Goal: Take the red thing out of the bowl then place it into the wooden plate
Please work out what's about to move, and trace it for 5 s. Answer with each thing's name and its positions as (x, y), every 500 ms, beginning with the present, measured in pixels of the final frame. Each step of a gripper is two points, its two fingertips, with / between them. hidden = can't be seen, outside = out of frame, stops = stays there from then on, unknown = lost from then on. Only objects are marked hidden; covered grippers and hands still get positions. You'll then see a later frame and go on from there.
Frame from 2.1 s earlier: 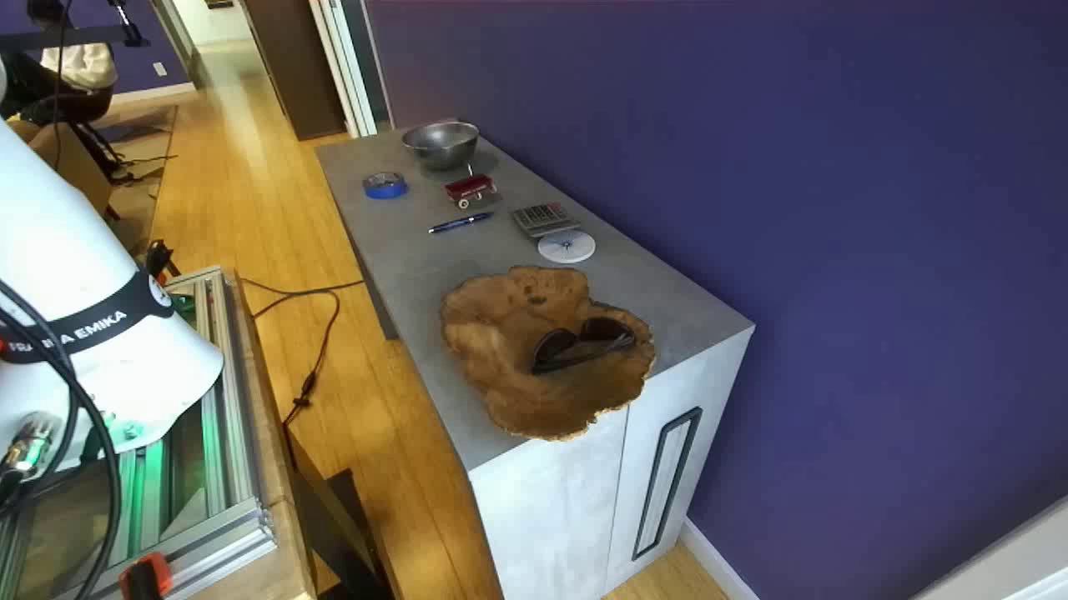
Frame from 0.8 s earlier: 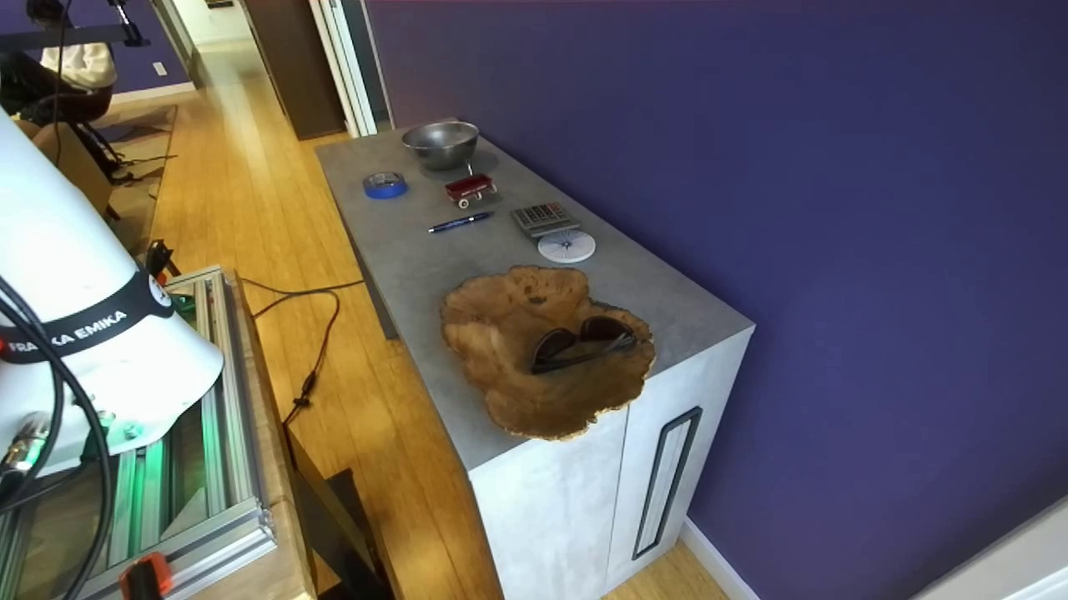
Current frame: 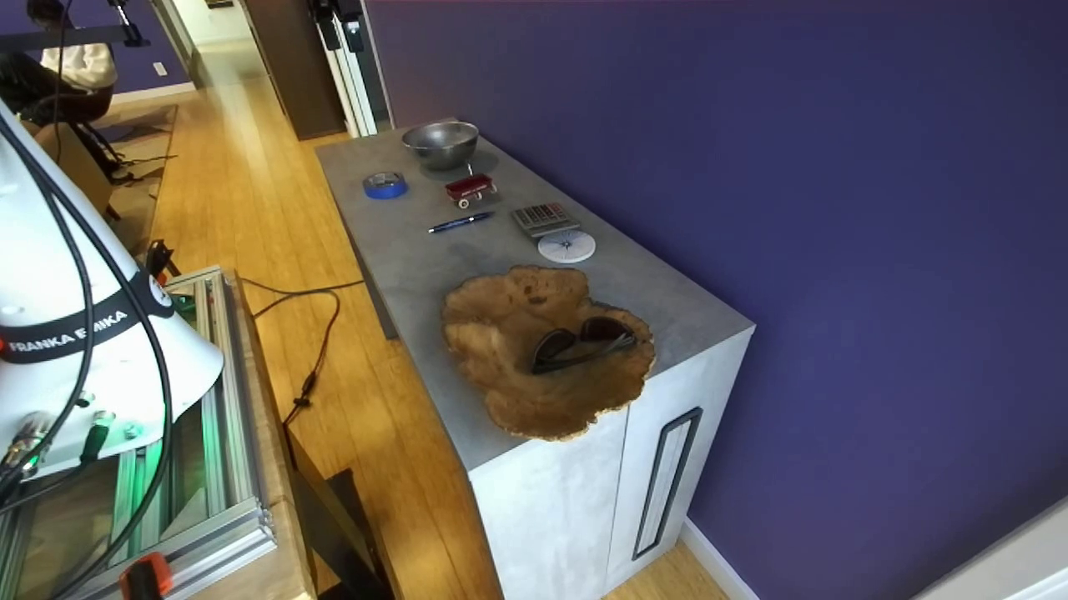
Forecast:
gripper: (358, 50)/(338, 49) (376, 57)/(346, 58) (417, 84)/(381, 90) (434, 93)/(398, 99) (444, 112)/(411, 114) (465, 136)/(437, 136) (465, 150)/(447, 148) (454, 156)/(440, 155) (457, 161)/(442, 159) (451, 158)/(451, 158) (439, 126)/(439, 126)

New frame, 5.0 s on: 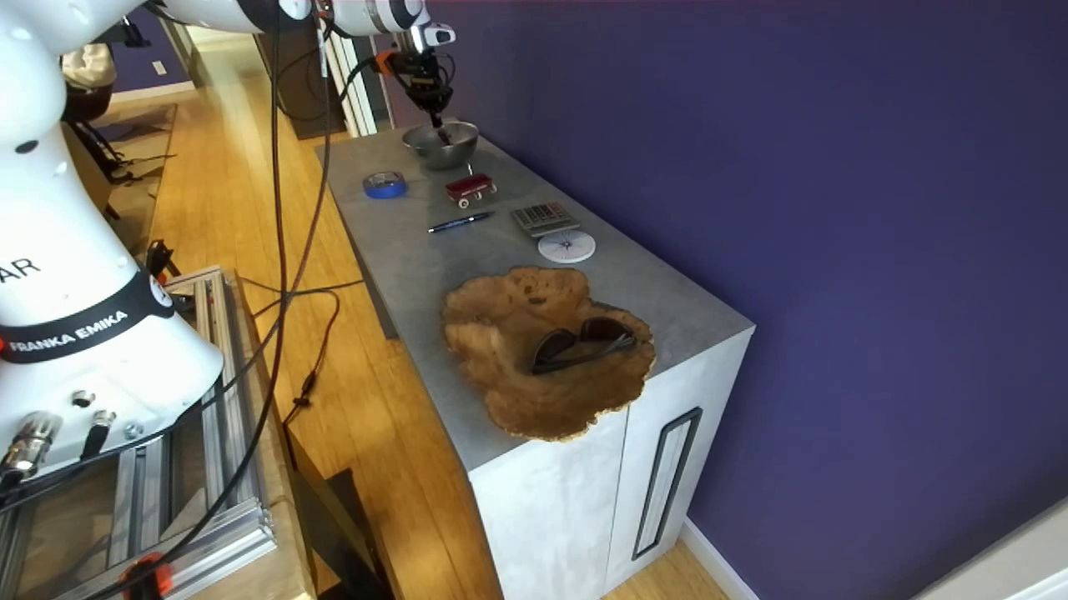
red keychain with white tag: (444, 137) (423, 89) (420, 73) (423, 74) (418, 67) (412, 61) (419, 71) (428, 95) (417, 128) (463, 162) (495, 225)
gripper: (439, 126)/(439, 126) (418, 71)/(418, 71) (414, 55)/(413, 55) (419, 59)/(418, 59) (412, 49)/(411, 49) (406, 48)/(406, 47) (414, 61)/(414, 61) (427, 78)/(427, 77) (408, 102)/(409, 102) (451, 131)/(451, 130) (487, 202)/(488, 201)

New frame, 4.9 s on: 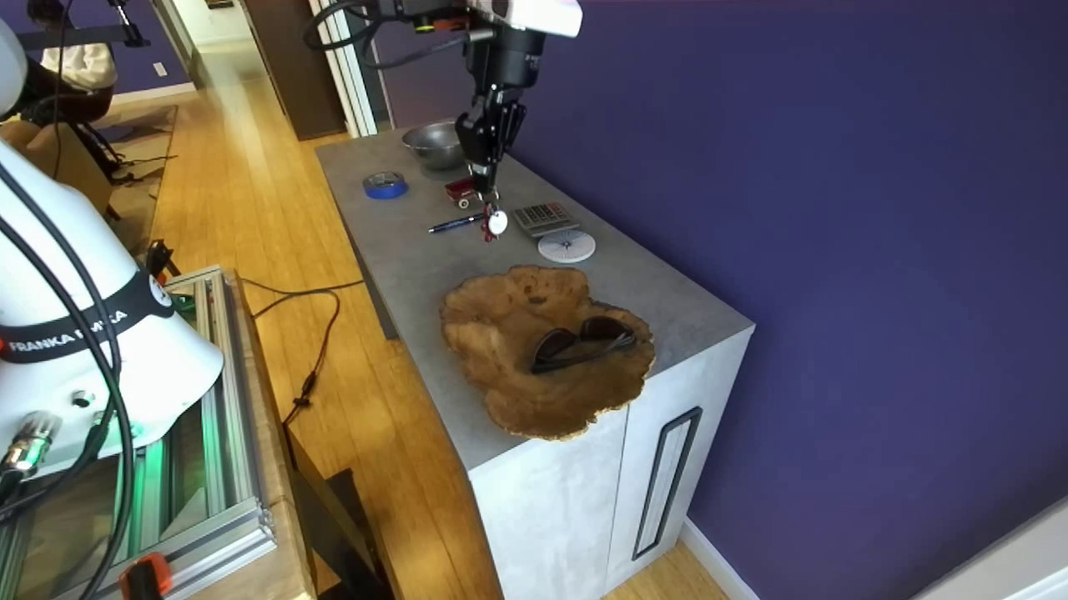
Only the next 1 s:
red keychain with white tag: (492, 217) (511, 282) (536, 338)
gripper: (484, 192)/(485, 192) (504, 260)/(506, 259) (480, 246)/(499, 232)

